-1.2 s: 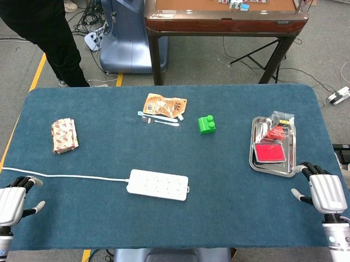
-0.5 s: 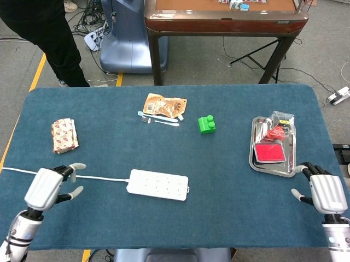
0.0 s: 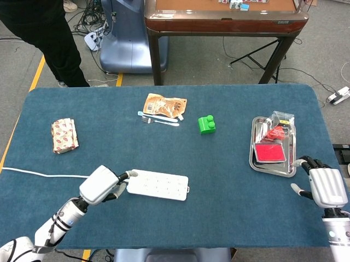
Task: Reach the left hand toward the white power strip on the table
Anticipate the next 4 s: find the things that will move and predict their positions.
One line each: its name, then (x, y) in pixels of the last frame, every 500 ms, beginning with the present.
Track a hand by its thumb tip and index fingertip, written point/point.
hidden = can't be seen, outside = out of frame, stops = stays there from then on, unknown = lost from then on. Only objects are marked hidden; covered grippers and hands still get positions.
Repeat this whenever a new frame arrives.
left hand: (125, 185)/(137, 174) (130, 186)/(142, 177) (130, 188)/(141, 179) (130, 190)/(141, 181) (128, 191)/(138, 181) (127, 190)/(138, 180) (105, 183)/(116, 168) (68, 184)/(76, 165) (47, 189)/(52, 170)
right hand: (292, 185)/(293, 165) (290, 183)/(290, 163) (285, 183)/(285, 163) (282, 185)/(283, 164) stops

